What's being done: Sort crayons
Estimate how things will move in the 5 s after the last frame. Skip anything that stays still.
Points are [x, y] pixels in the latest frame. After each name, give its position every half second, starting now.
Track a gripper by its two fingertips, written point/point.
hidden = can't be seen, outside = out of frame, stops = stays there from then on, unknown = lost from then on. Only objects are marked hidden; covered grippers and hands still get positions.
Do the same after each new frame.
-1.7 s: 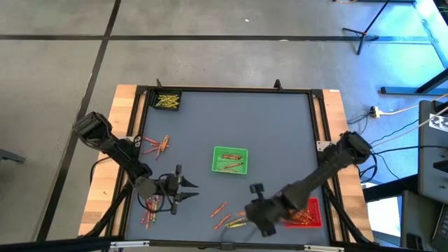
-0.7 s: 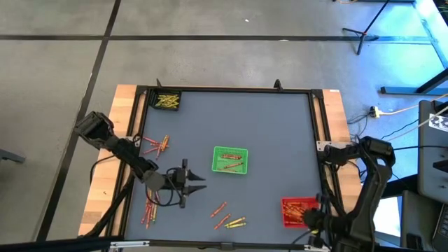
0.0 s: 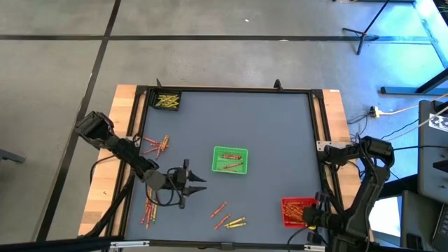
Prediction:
orange crayon: [218, 209] [218, 209] [218, 209] [218, 209] [218, 209] [218, 209] [217, 209] [234, 212] [260, 213] [286, 213] [294, 209]
robot's right gripper: [302, 216]/[303, 210] [294, 220]/[296, 210] [259, 215]/[258, 204] [231, 213]/[228, 202] [223, 207]/[221, 198] [222, 209]/[221, 203] [222, 205]/[222, 204] [235, 211]/[235, 210] [267, 214]/[267, 212] [294, 215]/[294, 214] [304, 211]/[305, 210]

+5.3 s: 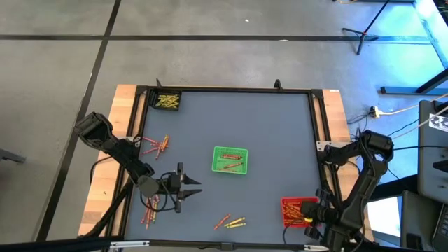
orange crayon: [223, 221] [223, 221] [223, 221] [223, 221] [223, 221] [222, 221] [221, 219] [222, 217] [244, 216] [270, 212] [293, 211]
robot's right gripper: [305, 212]/[305, 210] [299, 214]/[301, 206] [263, 214]/[263, 204] [244, 211]/[242, 202] [231, 218]/[229, 209] [228, 220]/[225, 212] [227, 215]/[226, 212] [229, 214]/[228, 213] [248, 214]/[248, 213] [280, 214]/[280, 212] [305, 211]/[306, 210]

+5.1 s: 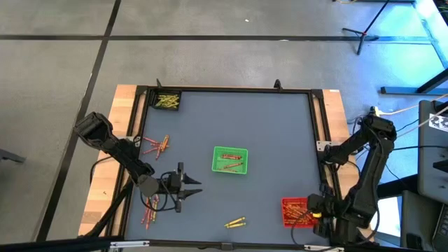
yellow crayon: [234, 222] [234, 222] [234, 222] [234, 222] [234, 222] [234, 222] [234, 211] [233, 200] [233, 192] [234, 194] [236, 196]
robot's left gripper: [203, 184]/[203, 190] [203, 184]/[203, 190] [203, 184]/[203, 190] [203, 189]/[203, 195] [217, 204]/[215, 210] [219, 206]/[218, 212] [220, 206]/[218, 212] [223, 195]/[223, 201] [225, 183]/[225, 190] [222, 189]/[222, 196] [222, 190]/[221, 197]
robot's right gripper: [307, 211]/[307, 210] [309, 211]/[310, 209] [294, 211]/[296, 202] [259, 210]/[258, 200] [243, 218]/[241, 208] [242, 221]/[241, 211] [241, 213]/[241, 212] [241, 199]/[241, 199] [242, 189]/[242, 189] [239, 199]/[238, 193] [239, 199]/[238, 195]

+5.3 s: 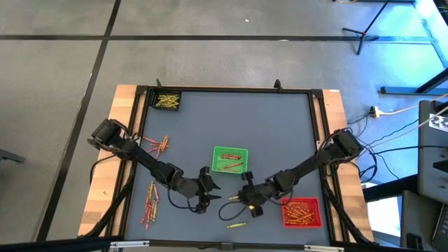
yellow crayon: [237, 197] [235, 193] [234, 190] [233, 189] [228, 190] [213, 163] [185, 122] [167, 102] stops
robot's left gripper: [222, 190]/[221, 197] [221, 186]/[221, 194] [224, 185]/[224, 192] [225, 186]/[225, 191] [225, 189]/[225, 189] [214, 171]/[214, 171] [185, 115]/[185, 115] [167, 104]/[167, 104] [162, 98]/[164, 100] [188, 114]/[192, 119] [200, 145]/[202, 151]
robot's right gripper: [238, 196]/[238, 195] [233, 190]/[233, 190] [229, 189]/[229, 189] [228, 190]/[228, 189] [227, 190]/[227, 189] [250, 209]/[250, 205] [254, 202]/[254, 198] [250, 190]/[250, 186] [249, 187]/[249, 184] [251, 202]/[251, 199] [246, 222]/[243, 213]

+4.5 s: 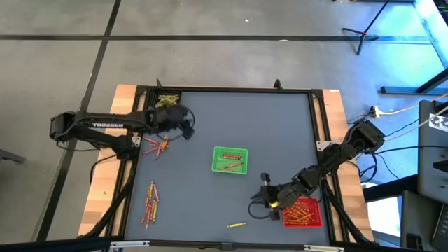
yellow crayon: [237, 225] [237, 225] [236, 221] [236, 218] [236, 209] [236, 182] [230, 170] [227, 170] [225, 170] [219, 161] [198, 131]
robot's left gripper: [188, 114]/[192, 119] [200, 145]/[202, 151] [203, 172]/[204, 179] [205, 181]/[206, 187] [209, 177]/[210, 184] [216, 177]/[216, 184] [222, 166]/[222, 173] [224, 167]/[224, 174] [224, 170]/[224, 171] [222, 166]/[222, 166] [198, 124]/[198, 125]
robot's right gripper: [251, 202]/[251, 199] [246, 222]/[243, 213] [240, 225]/[237, 216] [240, 220]/[239, 217] [239, 211]/[239, 210] [239, 180]/[239, 180] [234, 170]/[234, 169] [230, 170]/[230, 169] [229, 171]/[229, 170] [237, 181]/[236, 174] [249, 197]/[248, 189]

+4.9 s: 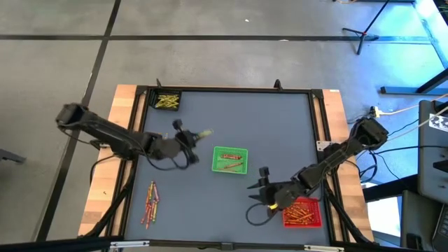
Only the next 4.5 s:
yellow crayon: [202, 135] [182, 116] [165, 101] hidden hidden hidden hidden [158, 103] stops
robot's left gripper: [204, 134]/[204, 134] [178, 103]/[179, 103] [165, 103]/[165, 103] [160, 104]/[161, 105] [159, 97]/[159, 98] [160, 97]/[164, 99] [177, 112]/[180, 115] [177, 139]/[180, 142] [169, 141]/[173, 144] [168, 141]/[172, 144]

